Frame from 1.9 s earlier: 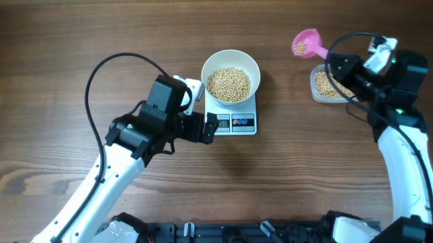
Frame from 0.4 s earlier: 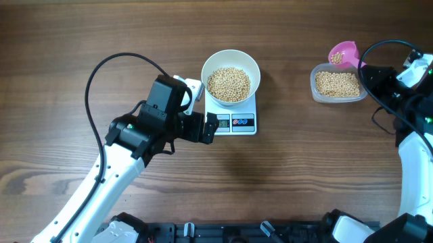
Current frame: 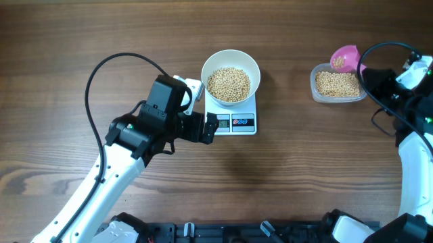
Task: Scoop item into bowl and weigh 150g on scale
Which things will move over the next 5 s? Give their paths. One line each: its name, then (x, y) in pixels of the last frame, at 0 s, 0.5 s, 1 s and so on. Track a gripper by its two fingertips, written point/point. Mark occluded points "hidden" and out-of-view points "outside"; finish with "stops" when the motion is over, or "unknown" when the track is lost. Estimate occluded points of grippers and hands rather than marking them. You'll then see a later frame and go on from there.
pink measuring scoop: (350, 61) (355, 74) (353, 79) (347, 82) (351, 82) (352, 85) (350, 88) (348, 89) stops
robot's right gripper: (366, 72)/(366, 72) (367, 82)/(367, 82) (361, 83)/(361, 83) (352, 85)/(354, 84) (341, 87)/(367, 82) (333, 82)/(360, 80) (334, 85)/(370, 84) (330, 84)/(365, 84) (321, 83)/(355, 82) (328, 114)/(363, 123) (335, 118)/(365, 137)

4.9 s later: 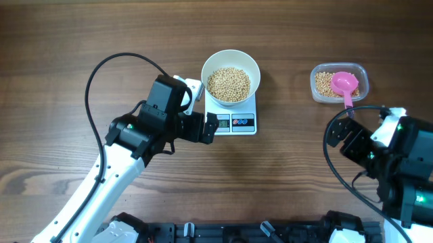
robot's right gripper: (331, 122)/(361, 140) (359, 91)/(398, 105) (357, 98)/(399, 106) (350, 106)/(390, 112) (346, 110)/(386, 115) (334, 117)/(372, 119) (328, 119)/(365, 122) (326, 121)/(361, 125) stops

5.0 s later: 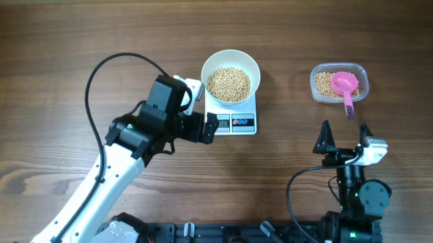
robot's left gripper: (186, 115)/(218, 123) (186, 115)/(218, 124) (186, 115)/(218, 123) (186, 115)/(218, 124) (183, 121)/(215, 130) (171, 130)/(205, 142) (134, 128)/(172, 133) (131, 132)/(167, 138) (118, 127)/(154, 130) (114, 123)/(150, 126) (115, 123)/(151, 126)

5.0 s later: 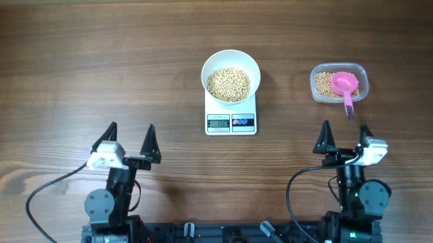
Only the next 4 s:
robot's left gripper: (115, 123)/(151, 126) (125, 126)/(161, 134) (110, 130)/(146, 129) stops

